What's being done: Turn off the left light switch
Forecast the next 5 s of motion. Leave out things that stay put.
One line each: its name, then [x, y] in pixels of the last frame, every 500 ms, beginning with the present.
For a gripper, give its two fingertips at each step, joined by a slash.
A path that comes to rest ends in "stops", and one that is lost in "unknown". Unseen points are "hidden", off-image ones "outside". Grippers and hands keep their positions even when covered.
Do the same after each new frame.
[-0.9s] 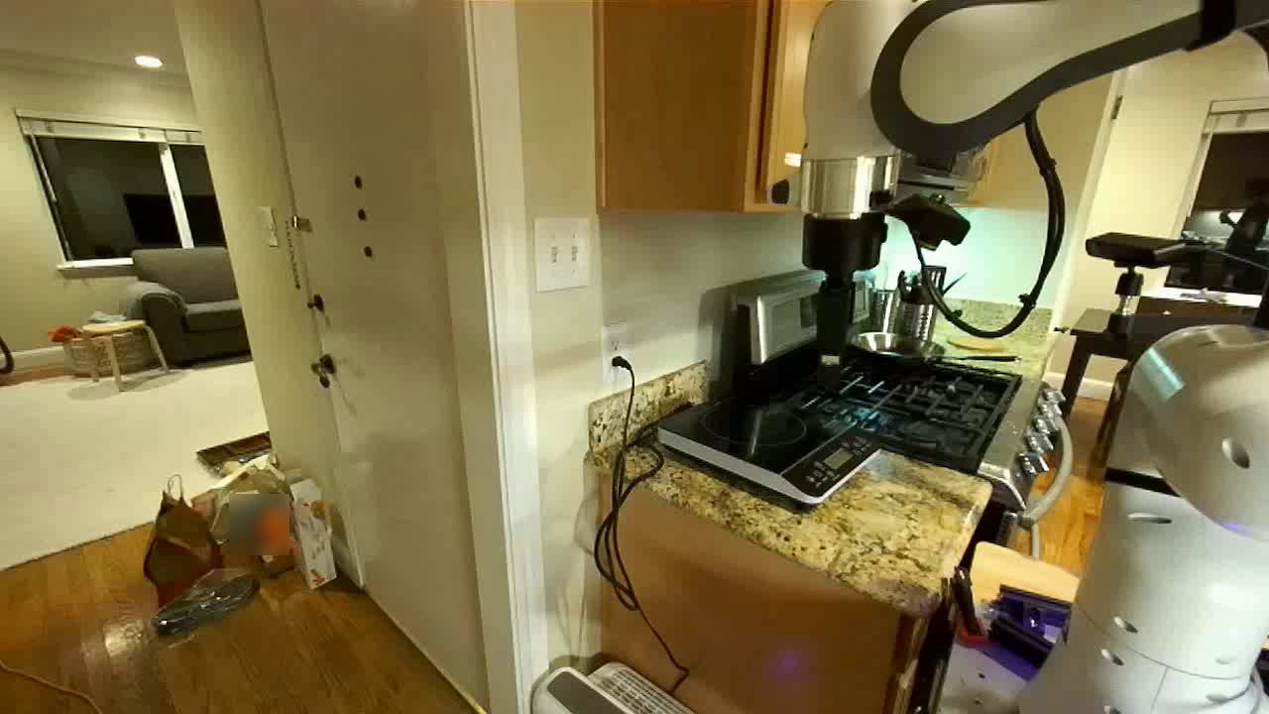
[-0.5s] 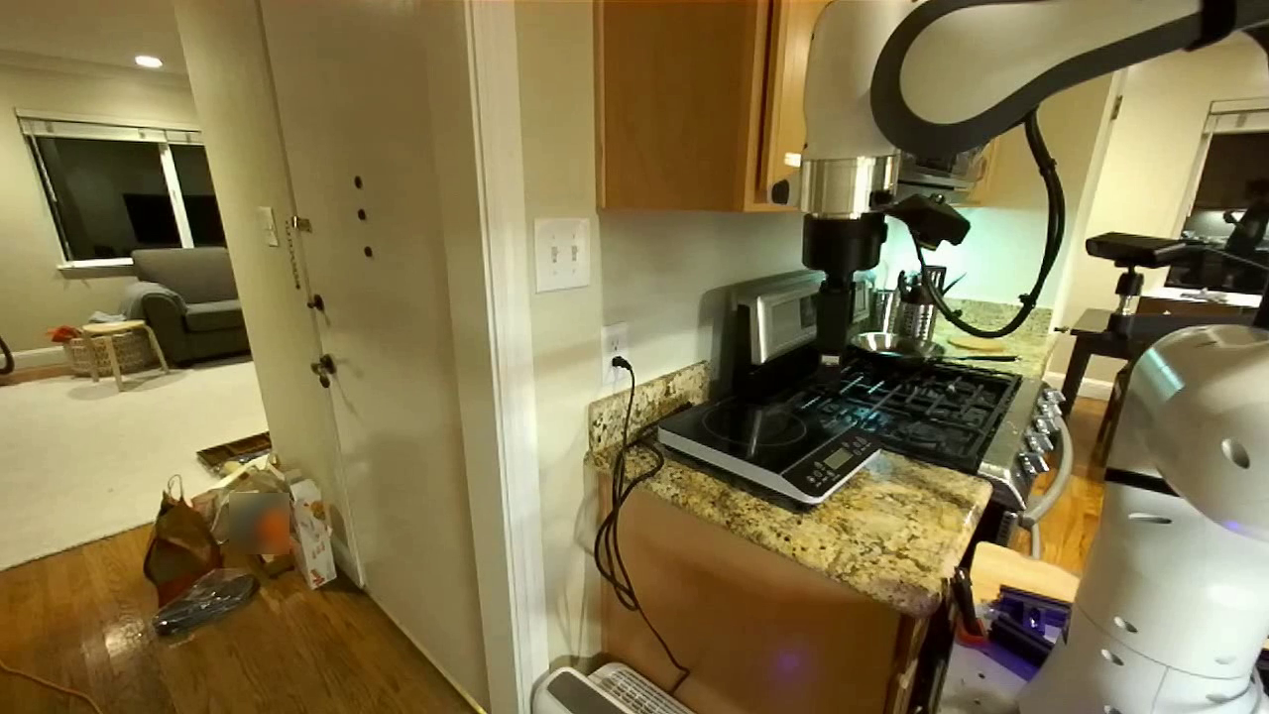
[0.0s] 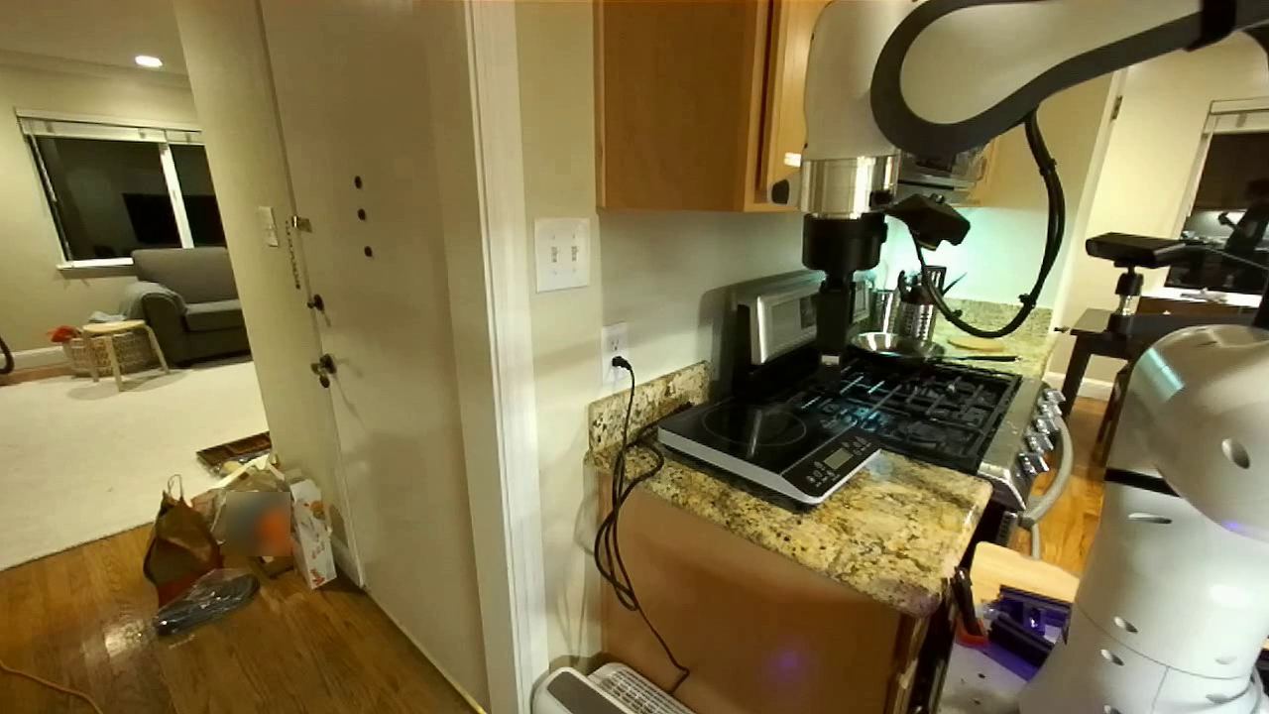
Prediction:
gripper: [831, 351]/[827, 380] [794, 340]/[780, 367] [738, 314]/[700, 331] [714, 308]/[661, 311] [711, 307]/[657, 308] [683, 308]/[625, 297] [656, 297]/[603, 270] [655, 292]/[605, 261] [648, 285]/[606, 248] stops

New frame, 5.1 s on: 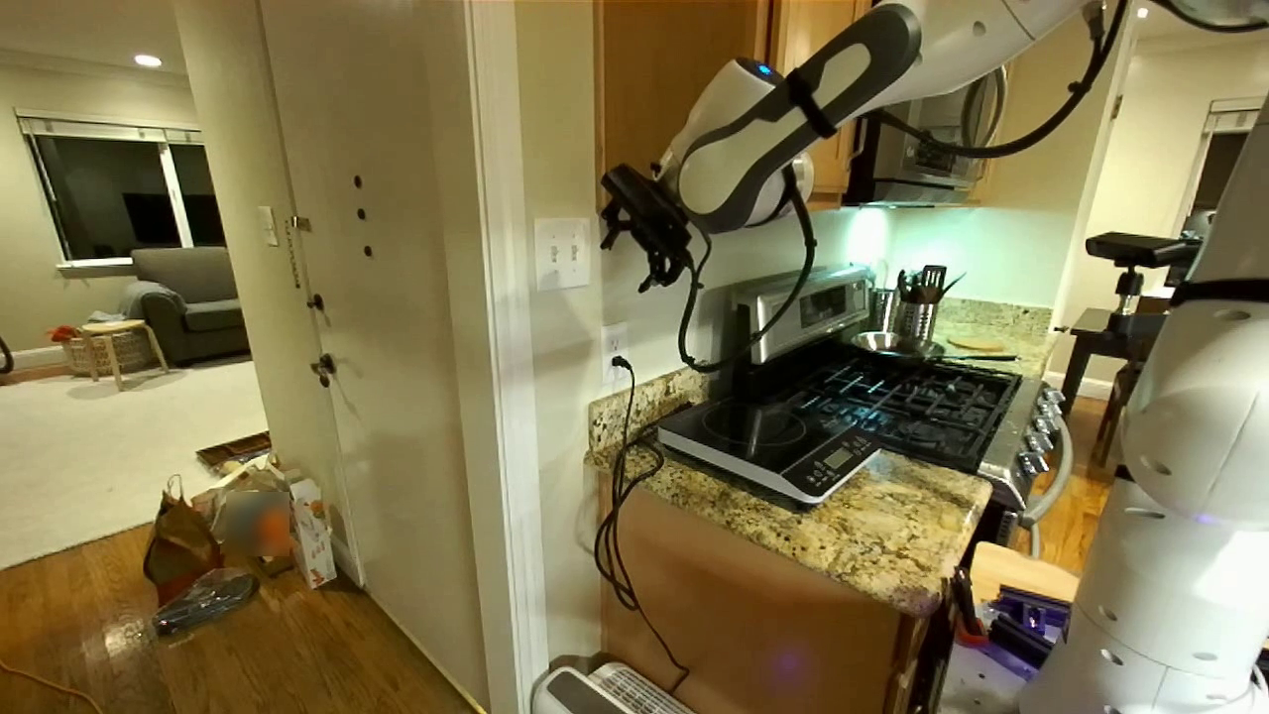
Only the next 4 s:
gripper: [641, 287]/[607, 248] [625, 283]/[594, 245] [588, 286]/[557, 248] [584, 283]/[553, 246] [596, 303]/[563, 271] [589, 319]/[549, 291] [598, 320]/[544, 304] [645, 315]/[585, 317] [647, 317]/[587, 321]

